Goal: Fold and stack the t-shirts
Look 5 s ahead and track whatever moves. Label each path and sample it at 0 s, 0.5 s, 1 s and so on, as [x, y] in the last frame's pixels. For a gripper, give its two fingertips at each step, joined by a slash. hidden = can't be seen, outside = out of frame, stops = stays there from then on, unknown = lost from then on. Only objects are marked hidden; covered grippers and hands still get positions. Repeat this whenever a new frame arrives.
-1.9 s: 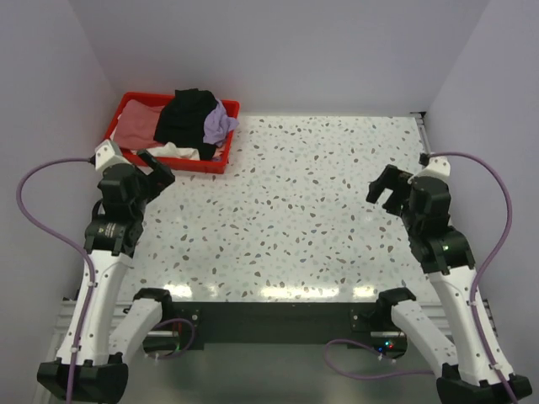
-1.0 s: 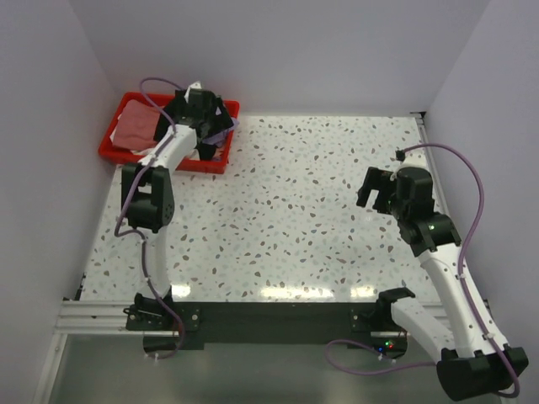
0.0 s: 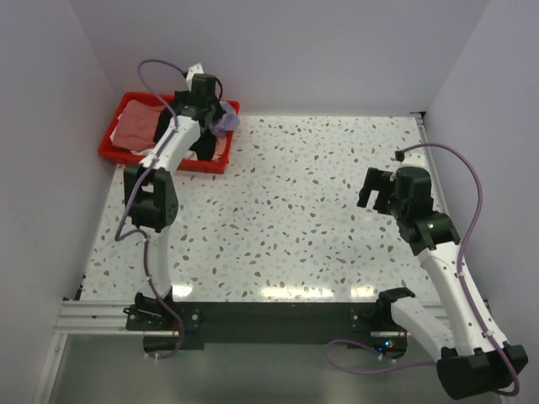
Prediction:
lavender t-shirt: [223, 120] [218, 69] [289, 110] [353, 201] [328, 227] [327, 228] [322, 227] [305, 227] [293, 227] [286, 226] [285, 226]
robot's left gripper: [217, 111]/[217, 110] [193, 18]/[193, 18] [285, 34]/[285, 35] [306, 147]/[307, 147] [226, 196]/[255, 196] [249, 240]/[274, 244] [264, 248]/[264, 248] [207, 216]/[207, 216] [187, 220]/[187, 220] [187, 219]/[187, 219] [184, 212]/[184, 212]
robot's right gripper: [361, 191]/[392, 197] [364, 190]/[395, 195] [370, 184]/[400, 191] [384, 188]/[415, 201] [366, 198]/[395, 209] [362, 208]/[390, 219] [364, 211]/[392, 222] [360, 211]/[388, 222] [354, 223]/[379, 233] [354, 221]/[368, 227] [367, 212]/[367, 212]

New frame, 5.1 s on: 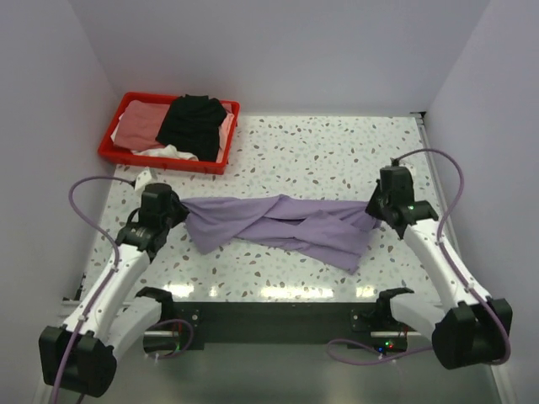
lavender t-shirt: [285, 226] [285, 181] [295, 222] [294, 240] [293, 247] stops
robot's left gripper: [183, 206]/[183, 206] [135, 164]/[135, 164] [110, 168]/[110, 168] [169, 205]/[192, 187] [203, 242]/[228, 231] [209, 270]/[230, 263] [221, 268]/[232, 266] [226, 256]/[226, 256] [183, 219]/[183, 219] [178, 223]/[178, 223] [178, 223]/[178, 223]
robot's right gripper: [371, 206]/[371, 206] [436, 169]/[436, 169] [462, 172]/[462, 172] [365, 184]/[391, 190] [371, 187]/[400, 198] [374, 193]/[402, 206] [377, 195]/[405, 209] [373, 197]/[401, 210] [361, 235]/[388, 249] [363, 229]/[388, 239] [370, 219]/[387, 226]

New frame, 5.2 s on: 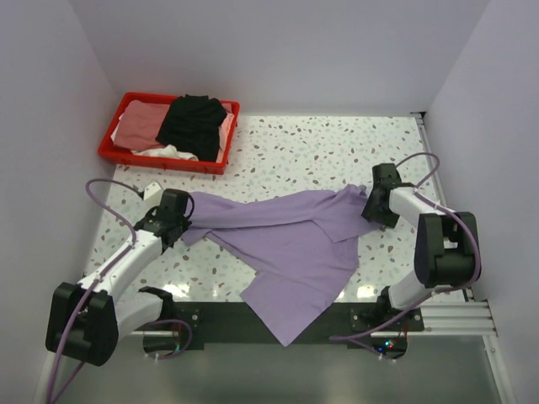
lavender t-shirt: [291, 247] [291, 246] [297, 230] [308, 200] [314, 197] [315, 215] [298, 239] [294, 233] [294, 238] [295, 246] [294, 248]
robot's left gripper: [178, 224]/[178, 224] [177, 224]/[177, 224] [175, 179]/[175, 179] [146, 133]/[146, 133] [87, 139]/[87, 139] [169, 124]/[169, 124] [213, 183]/[213, 183] [212, 174]/[212, 174] [204, 180]/[204, 180] [199, 195]/[199, 195] [179, 218]/[200, 204]
robot's right gripper: [370, 220]/[384, 226] [372, 217]/[372, 217] [402, 162]/[402, 162] [483, 114]/[483, 114] outside [477, 59]/[477, 59] [374, 141]/[374, 141] [370, 146]/[370, 146] [390, 176]/[390, 176] [399, 206]/[399, 206] [383, 220]/[408, 238]

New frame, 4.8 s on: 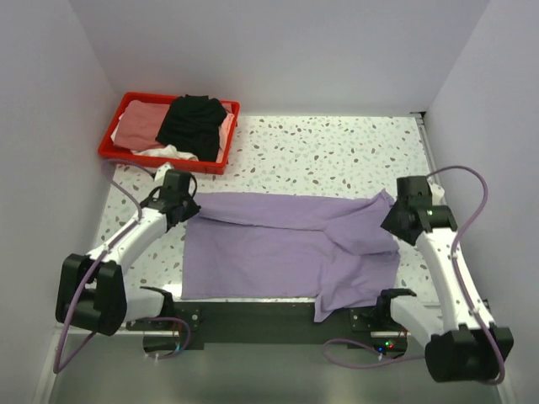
lavender t-shirt: [294, 248] [294, 248] [293, 247] [291, 234] [291, 229] [291, 229] [291, 229] [289, 231] stops
robot's left gripper: [191, 211]/[195, 208] [180, 213]/[203, 197] [198, 216]/[220, 203] [198, 200]/[219, 185] [194, 200]/[215, 185] [215, 249]/[240, 236] [210, 275]/[231, 255] [192, 284]/[211, 262] [194, 279]/[202, 268] [197, 274]/[197, 274] [194, 264]/[194, 264]
robot's right gripper: [389, 227]/[403, 235] [362, 205]/[387, 220] [341, 204]/[364, 217] [338, 187]/[360, 200] [338, 181]/[360, 193] [354, 172]/[378, 185] [354, 180]/[379, 193] [353, 183]/[378, 194] [354, 185]/[379, 197] [357, 193]/[383, 204] [340, 255]/[367, 262]

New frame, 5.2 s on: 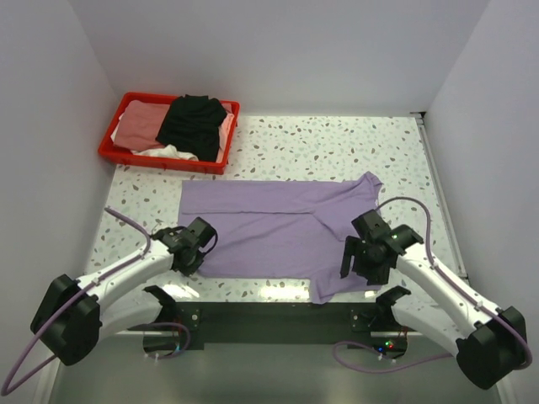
lavender t-shirt: [286, 232] [286, 233] [285, 229] [285, 218] [284, 212] stops
robot's left gripper: [195, 266]/[195, 266] [196, 270]/[196, 270] [197, 267]/[197, 267] [199, 235]/[199, 235] [197, 218]/[199, 215] [176, 213]/[195, 192] [183, 234]/[194, 223] [187, 231]/[191, 228] [188, 230]/[188, 230] [186, 213]/[186, 213] [184, 210]/[184, 210]
robot's right gripper: [342, 276]/[365, 283] [344, 284]/[355, 287] [352, 272]/[352, 272] [347, 229]/[347, 229] [345, 209]/[346, 210] [330, 192]/[357, 196] [327, 218]/[353, 221] [328, 218]/[355, 221] [333, 220]/[360, 222] stops

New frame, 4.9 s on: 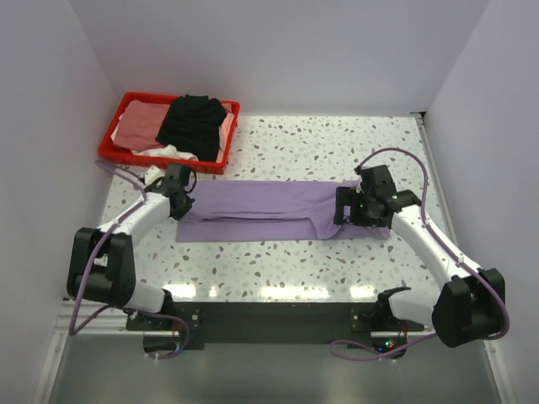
lavender t-shirt: [284, 211] [284, 211] [283, 211] [282, 210] [282, 210] [282, 210] [282, 210] [279, 210] [279, 207] [282, 199] [286, 193]
robot's left gripper: [183, 210]/[183, 210] [184, 213]/[184, 213] [165, 213]/[183, 191] [163, 219]/[181, 196] [172, 221]/[192, 200] [192, 220]/[211, 202] [189, 225]/[209, 208] [183, 225]/[204, 207] [188, 213]/[211, 198] [219, 239]/[244, 230] [271, 254]/[294, 247]
robot's right gripper: [335, 221]/[362, 223] [329, 223]/[353, 225] [337, 224]/[341, 225] [332, 198]/[336, 199] [325, 181]/[352, 183] [317, 207]/[343, 210] [322, 183]/[348, 185] [329, 176]/[355, 181] [331, 209]/[357, 216] [326, 161]/[350, 164] [300, 135]/[321, 138]

